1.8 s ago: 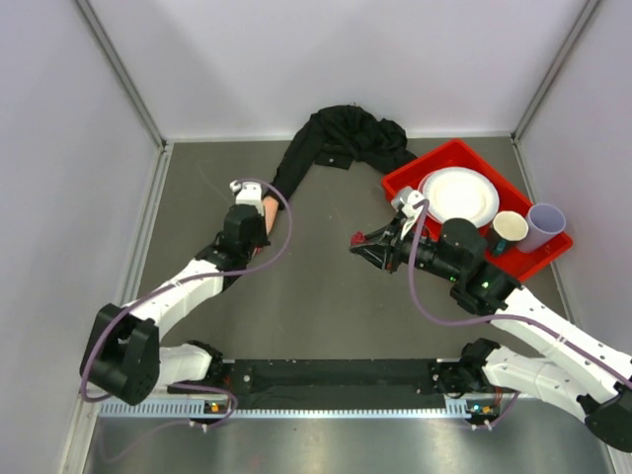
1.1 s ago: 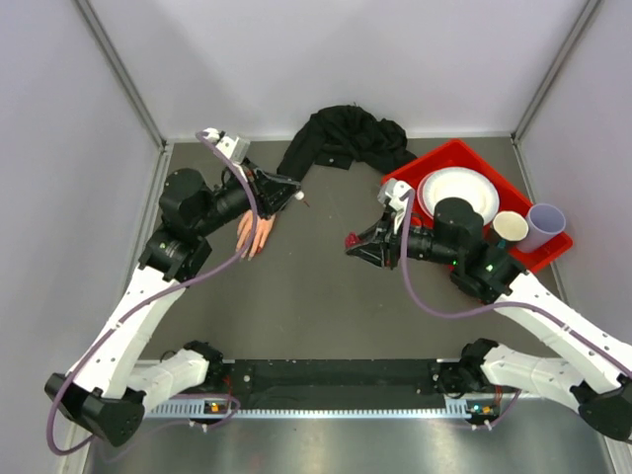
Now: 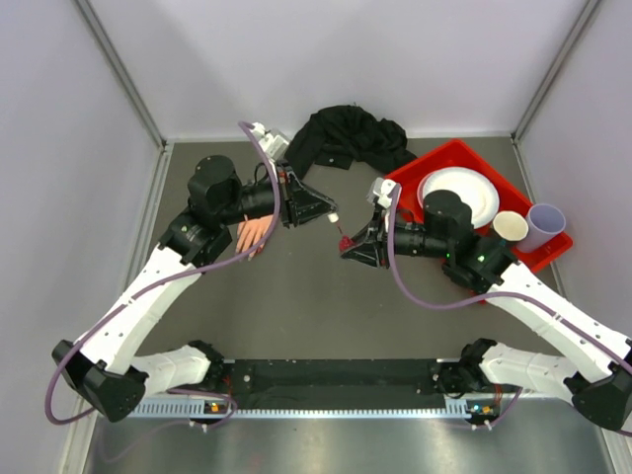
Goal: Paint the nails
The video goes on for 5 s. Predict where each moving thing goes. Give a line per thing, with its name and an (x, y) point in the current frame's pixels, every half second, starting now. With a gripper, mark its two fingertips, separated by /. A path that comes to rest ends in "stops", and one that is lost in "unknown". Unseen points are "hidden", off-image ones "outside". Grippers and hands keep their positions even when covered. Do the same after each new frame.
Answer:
red nail polish bottle: (346, 244) (346, 244) (346, 244) (346, 244) (346, 245) (347, 249) (348, 256) (351, 279) (354, 251) (357, 236) (357, 225)
white nail polish brush cap: (333, 215) (334, 218) (336, 221) (339, 224) (341, 228) (345, 233) (347, 241) (348, 260) (353, 233) (355, 218) (357, 207)
robot's left gripper: (334, 203)/(336, 205) (338, 207)/(340, 209) (339, 210)/(341, 213) (342, 213)/(344, 216) (345, 218)/(347, 221) (349, 224)/(351, 227) (353, 235)/(354, 238) (358, 261)/(357, 265) (355, 235)/(356, 263) (333, 199)/(347, 210) (337, 193)/(354, 202)
robot's right gripper: (342, 250)/(344, 246) (342, 250)/(344, 246) (342, 250)/(344, 246) (343, 250)/(344, 246) (343, 250)/(345, 246) (343, 251)/(344, 247) (345, 259)/(346, 255) (348, 284)/(347, 280) (348, 254)/(349, 249) (352, 238)/(353, 233) (352, 228)/(355, 224)

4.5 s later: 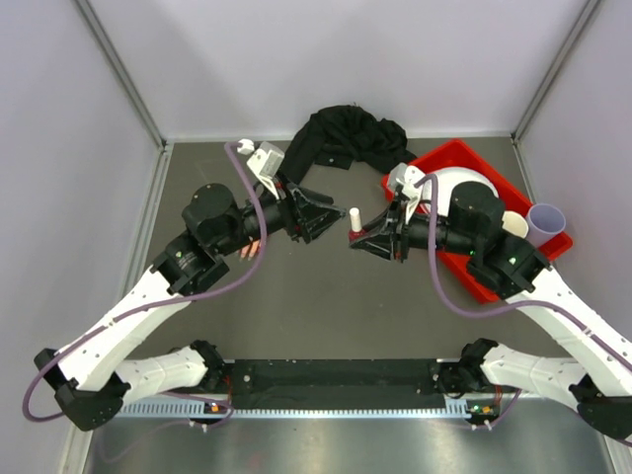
red nail polish bottle: (357, 237) (357, 225) (358, 226) (362, 233) (364, 269) (368, 248) (369, 225) (370, 215) (368, 225) (368, 258) (367, 260)
white nail polish brush cap: (354, 219) (357, 207) (358, 207) (364, 214) (367, 251) (370, 230) (372, 208) (371, 199) (369, 208) (369, 238) (365, 239)
robot's left gripper: (333, 200)/(346, 211) (336, 192)/(354, 202) (351, 197)/(364, 204) (368, 211)/(368, 211) (368, 256)/(368, 256) (353, 236)/(351, 278) (354, 192)/(364, 202) (358, 188)/(370, 202) (371, 197)/(377, 204) (378, 237)/(378, 239) (374, 249)/(357, 282)
robot's right gripper: (351, 239)/(353, 235) (352, 228)/(355, 224) (352, 228)/(355, 224) (356, 234)/(358, 230) (359, 275)/(358, 270) (361, 250)/(362, 245) (364, 221)/(366, 217) (364, 219)/(367, 215) (362, 221)/(365, 217) (364, 252)/(364, 246) (361, 268)/(361, 262)

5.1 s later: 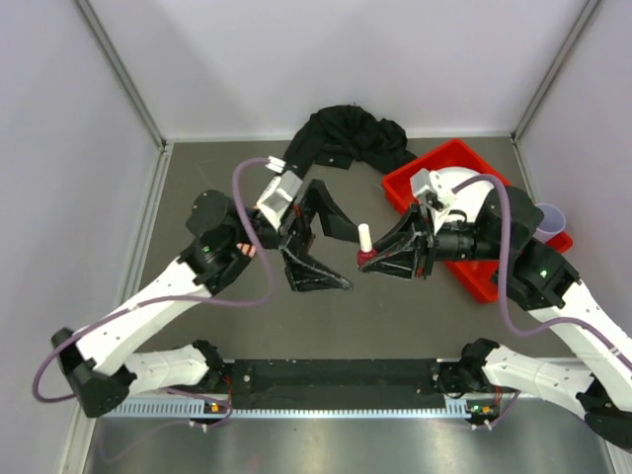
red nail polish bottle: (366, 259) (360, 222) (362, 214) (363, 216) (364, 231) (363, 255) (359, 252) (358, 234) (354, 222) stops
white nail polish brush cap: (364, 237) (357, 203) (360, 197) (361, 198) (363, 212) (362, 235) (357, 232) (353, 215) (350, 206) stops
robot's left gripper: (370, 241)/(354, 282) (340, 187)/(354, 205) (346, 171)/(363, 181) (361, 183)/(369, 188) (371, 195)/(371, 196) (366, 244)/(365, 247) (374, 232)/(356, 275) (333, 171)/(350, 203) (343, 173)/(360, 187) (346, 182)/(358, 190) (355, 191)/(358, 193)
robot's right gripper: (360, 261)/(360, 256) (354, 225)/(356, 221) (358, 218)/(361, 214) (358, 219)/(360, 215) (359, 225)/(361, 220) (355, 267)/(354, 261) (351, 255)/(351, 249) (350, 234)/(351, 229) (349, 227)/(352, 222) stops

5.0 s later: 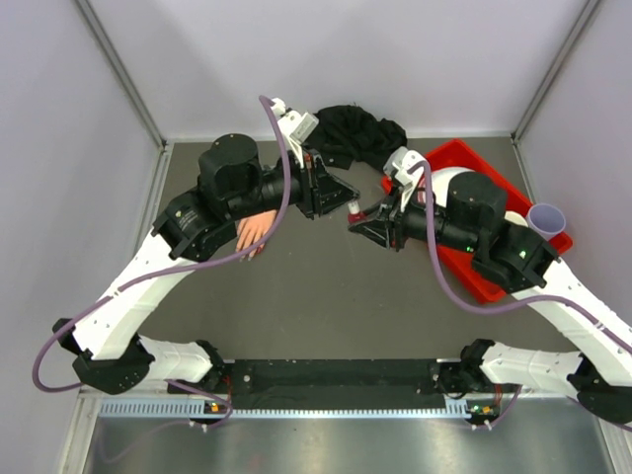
red nail polish bottle: (357, 219) (356, 238) (353, 262) (355, 249) (358, 234) (354, 229) (350, 222) (350, 216) (353, 217) (354, 246) (351, 283)
white nail polish brush cap: (353, 202) (355, 220) (351, 244) (357, 229) (359, 215) (353, 211) (348, 205) (348, 198) (351, 198) (353, 226) (348, 264)
robot's left gripper: (355, 191)/(358, 193) (373, 221)/(373, 226) (361, 240)/(359, 247) (367, 218)/(366, 225) (365, 204)/(369, 231) (340, 181)/(353, 214) (336, 168)/(355, 189) (340, 180)/(355, 194) (353, 194)/(356, 197) (364, 220)/(364, 222) (359, 275)/(356, 279)
robot's right gripper: (351, 223)/(353, 218) (351, 249)/(353, 244) (345, 263)/(345, 256) (347, 250)/(347, 244) (351, 239)/(351, 233) (345, 236)/(346, 230) (343, 224)/(345, 219) (345, 220)/(347, 215) (345, 220)/(347, 215) (349, 240)/(351, 235) (345, 292)/(342, 286)

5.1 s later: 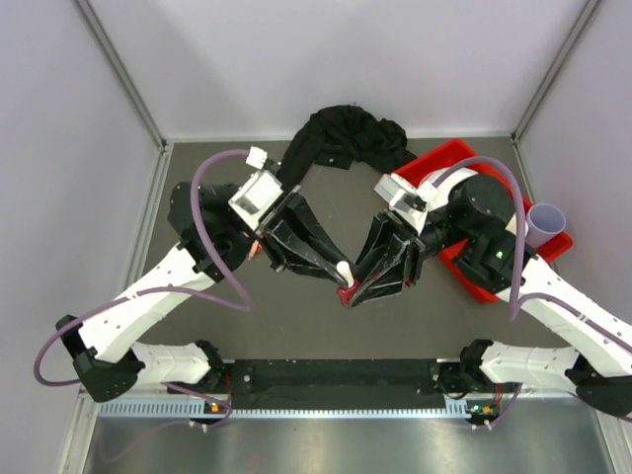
red nail polish bottle: (349, 292) (341, 255) (344, 221) (346, 201) (346, 198) (349, 200) (350, 230) (341, 265) (336, 241) (341, 217) (343, 201)
white nail polish brush cap: (346, 274) (337, 236) (339, 202) (342, 183) (342, 180) (346, 182) (349, 210) (340, 243) (334, 220) (337, 197) (339, 183)
robot's left gripper: (355, 279)/(352, 283) (335, 211)/(314, 261) (306, 160)/(320, 184) (328, 153)/(348, 169) (334, 159)/(353, 170) (352, 173)/(352, 174) (368, 210)/(367, 214) (357, 258)/(352, 263) (337, 181)/(326, 224) (310, 151)/(322, 176) (326, 153)/(340, 168)
robot's right gripper: (343, 295)/(339, 289) (328, 251)/(327, 244) (339, 221)/(341, 216) (340, 205)/(343, 201) (340, 202)/(344, 198) (341, 201)/(345, 197) (344, 235)/(345, 229) (337, 280)/(334, 274) (326, 246)/(325, 240) (334, 218)/(337, 213) (338, 206)/(341, 201)

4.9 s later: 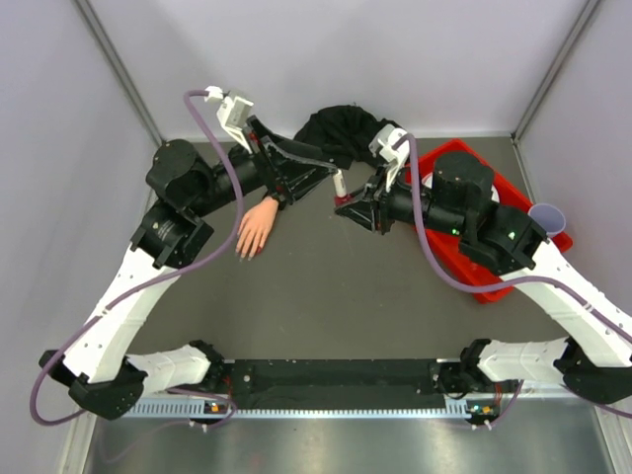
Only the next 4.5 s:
red nail polish bottle: (343, 201) (347, 201) (351, 215) (348, 262) (342, 246) (339, 217) (340, 203) (342, 209) (348, 281) (332, 249)
white nail polish brush cap: (339, 183) (345, 183) (351, 196) (351, 241) (340, 226) (336, 198) (337, 185) (340, 190) (345, 262) (328, 228)
robot's left gripper: (322, 150)/(335, 165) (346, 168)/(353, 175) (360, 177)/(360, 179) (366, 261)/(362, 265) (348, 209)/(332, 247) (323, 166)/(333, 193) (333, 163)/(342, 180) (348, 185)/(348, 185) (355, 271)/(352, 275) (351, 224)/(337, 260)
robot's right gripper: (337, 206)/(340, 202) (339, 203)/(342, 198) (345, 209)/(348, 205) (343, 281)/(339, 274) (331, 249)/(329, 242) (333, 218)/(335, 212) (332, 207)/(334, 202) (334, 210)/(337, 205) (340, 286)/(335, 280) (325, 257)/(323, 251)

